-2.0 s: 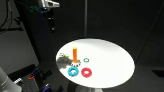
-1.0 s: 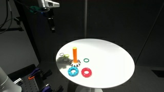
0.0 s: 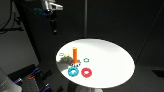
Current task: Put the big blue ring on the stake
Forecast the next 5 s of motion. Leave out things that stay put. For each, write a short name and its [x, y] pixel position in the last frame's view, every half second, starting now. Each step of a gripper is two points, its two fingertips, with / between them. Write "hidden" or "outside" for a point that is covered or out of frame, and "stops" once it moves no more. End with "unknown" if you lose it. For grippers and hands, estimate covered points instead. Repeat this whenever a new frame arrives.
gripper: [55, 35]/[54, 33] [58, 38]/[55, 35] [62, 41]/[58, 38] [62, 41]/[58, 38] [63, 45]/[59, 41] [65, 52]/[62, 47] [68, 57]/[64, 53] [70, 61]/[66, 57] [71, 65]/[66, 61] [71, 69]/[66, 64] [72, 70]/[66, 65]

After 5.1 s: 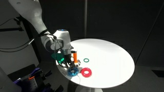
big blue ring: [73, 72] [73, 72] [72, 72] [75, 71] [75, 67] [75, 64] [74, 59] [74, 54] [73, 49] [73, 47] [73, 46]
gripper: [72, 70]/[66, 65] [71, 71]/[66, 67] [70, 71]/[68, 69] [74, 70]/[72, 68] [74, 68]/[72, 66] [74, 64]/[72, 62] [73, 58]/[71, 57] [72, 53]/[70, 52] [72, 49]/[70, 48] [72, 46]/[70, 45] [72, 46]/[70, 45]

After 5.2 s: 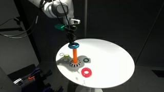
big blue ring: [74, 45] [75, 44] [75, 42] [75, 42] [75, 42] [75, 44] [74, 45] [74, 45] [75, 46] [75, 46] [75, 53]
gripper: [73, 45]/[71, 45] [74, 44]/[73, 43] [74, 42]/[72, 41] [74, 41]/[72, 40] [74, 42]/[72, 41] [74, 44]/[72, 43] [73, 44]/[72, 44] [74, 45]/[72, 44] stops

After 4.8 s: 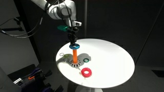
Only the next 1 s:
big blue ring: [74, 47] [75, 62] [75, 62]

